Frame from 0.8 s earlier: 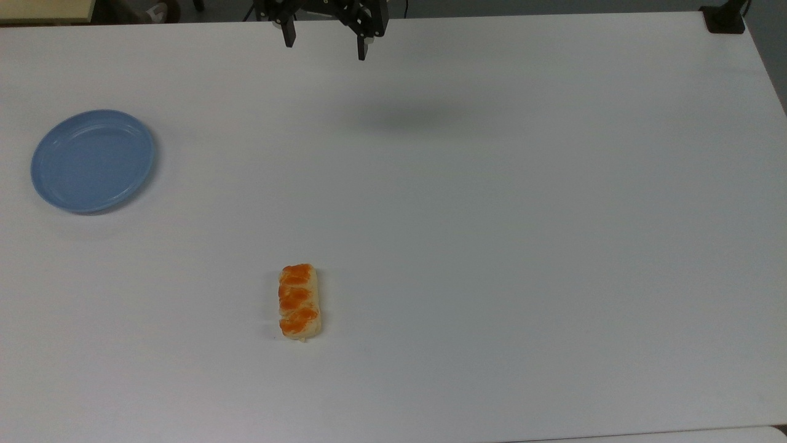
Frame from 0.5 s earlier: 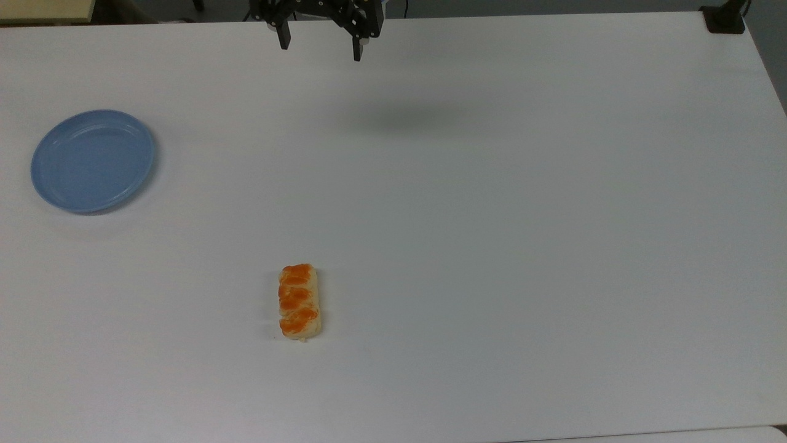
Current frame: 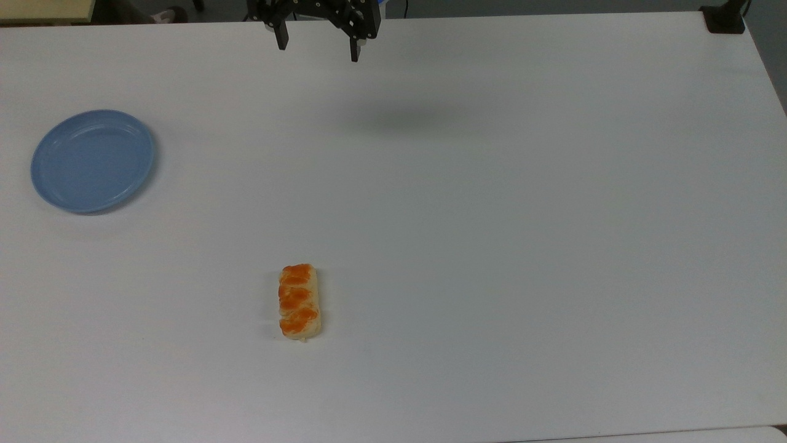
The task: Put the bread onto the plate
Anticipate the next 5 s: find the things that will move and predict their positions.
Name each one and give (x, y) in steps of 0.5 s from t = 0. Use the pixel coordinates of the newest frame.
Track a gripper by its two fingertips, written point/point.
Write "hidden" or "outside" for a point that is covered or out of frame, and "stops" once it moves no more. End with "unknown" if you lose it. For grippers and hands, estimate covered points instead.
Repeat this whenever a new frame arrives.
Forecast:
toasted bread roll: (299, 302) (299, 302) (299, 302) (299, 302) (299, 302) (299, 302) (299, 302) (299, 302) (300, 302) (304, 306) (246, 259)
gripper: (287, 48)/(352, 59) (284, 48)/(349, 59) (285, 49)/(349, 60) (286, 49)/(351, 60) (286, 62)/(349, 72) (253, 115)/(319, 117) (255, 212)/(317, 215) (270, 261)/(330, 266) (284, 278)/(337, 283) (302, 289)/(312, 290) (255, 253)/(260, 254)

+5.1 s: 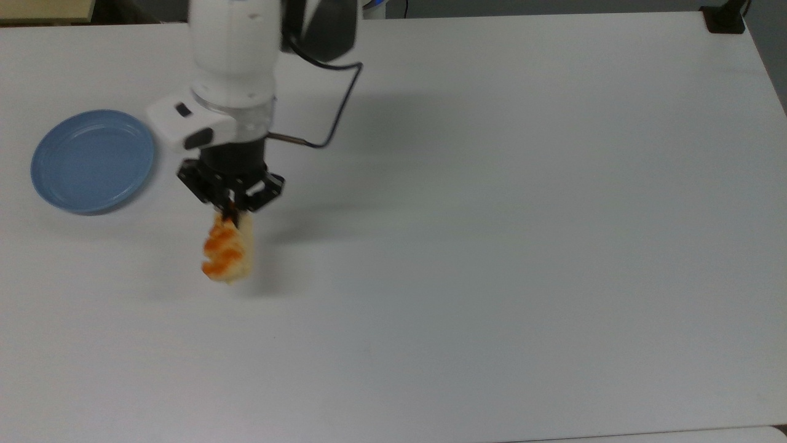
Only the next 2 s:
toasted bread roll: (229, 244) (129, 182) (92, 171) (92, 177) (93, 178)
gripper: (232, 228)/(237, 229) (122, 159)/(128, 160) (77, 147)/(82, 147) (80, 165)/(96, 164) (42, 123)/(103, 126)

